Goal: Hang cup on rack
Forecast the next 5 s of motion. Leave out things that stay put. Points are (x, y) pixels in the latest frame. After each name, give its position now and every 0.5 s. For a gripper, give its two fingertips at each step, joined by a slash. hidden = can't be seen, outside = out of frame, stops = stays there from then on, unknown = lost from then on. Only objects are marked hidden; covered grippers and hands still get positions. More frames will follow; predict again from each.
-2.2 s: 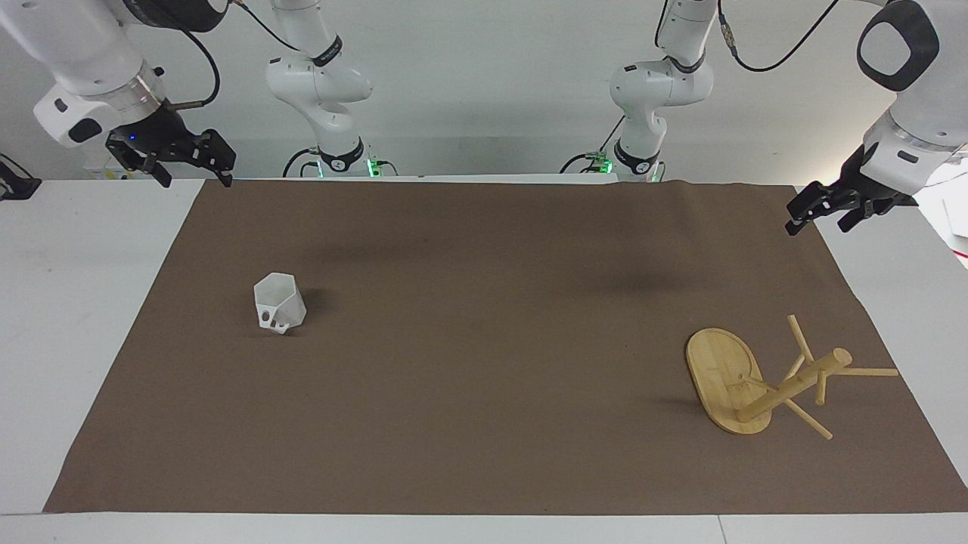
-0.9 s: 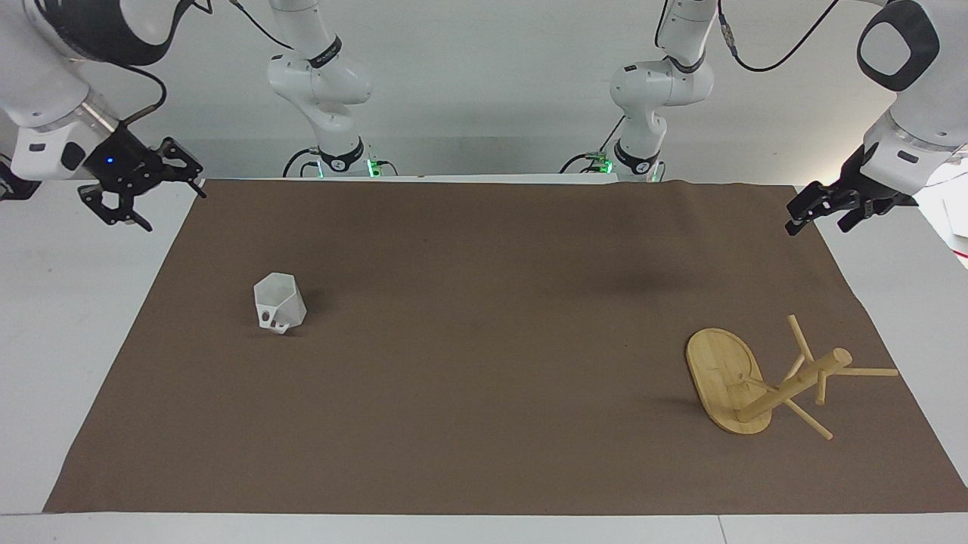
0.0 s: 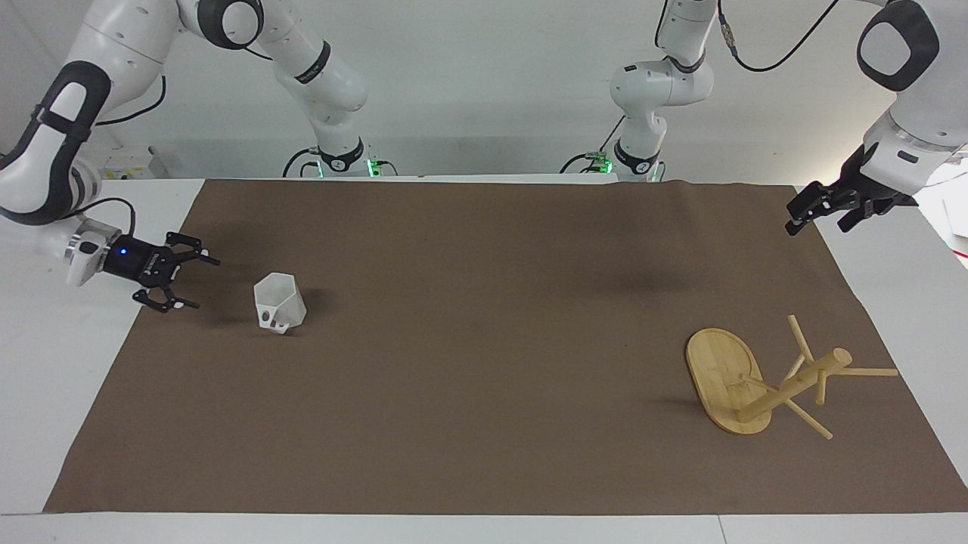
white faceted cup: (280, 302) (280, 302) (280, 302) (280, 302) (280, 302) (282, 301) (290, 298) (380, 299) (473, 301) (520, 297) (552, 290)
robot's left gripper: (794, 230)/(844, 226) (794, 230)/(843, 226) (792, 230)/(842, 226) (794, 230)/(843, 226) (793, 230)/(843, 226) (793, 230)/(843, 226) (792, 230)/(841, 226) (781, 237)/(829, 231) (658, 251)/(703, 242) (577, 255)/(621, 247) (552, 279)/(592, 273)
robot's right gripper: (199, 306)/(218, 266) (230, 310)/(247, 273) (256, 316)/(270, 280) (264, 319)/(278, 283) (276, 321)/(287, 285) (288, 319)/(297, 284) (302, 316)/(307, 287) (391, 319)/(391, 286) (484, 327)/(488, 292) (535, 318)/(542, 286) (554, 311)/(561, 278)

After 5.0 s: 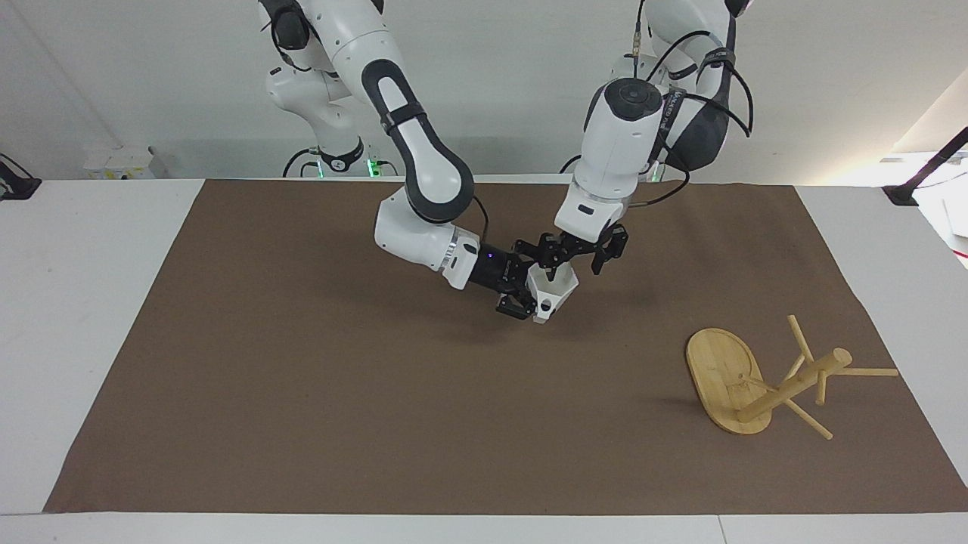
white faceted cup: (552, 290) (554, 292) (555, 293) (600, 296) (622, 317) (663, 340) (705, 370) (724, 377) (746, 387) stops
robot's left gripper: (552, 279)/(594, 272) (571, 284)/(575, 283) (573, 284)/(574, 284) (618, 284)/(619, 283) (639, 300)/(640, 300) (672, 322)/(672, 322) (709, 349)/(709, 349) (723, 353)/(724, 352) (742, 354)/(744, 350) (729, 324)/(737, 303) (757, 252)/(783, 233)
robot's right gripper: (553, 311)/(560, 278) (552, 314)/(562, 281) (550, 314)/(562, 276) (485, 318)/(498, 278) (341, 323)/(348, 283) (224, 298)/(246, 256) (153, 215)/(204, 185) (158, 181)/(215, 172) (158, 173)/(214, 170) (160, 170)/(215, 171) (167, 170)/(222, 172)

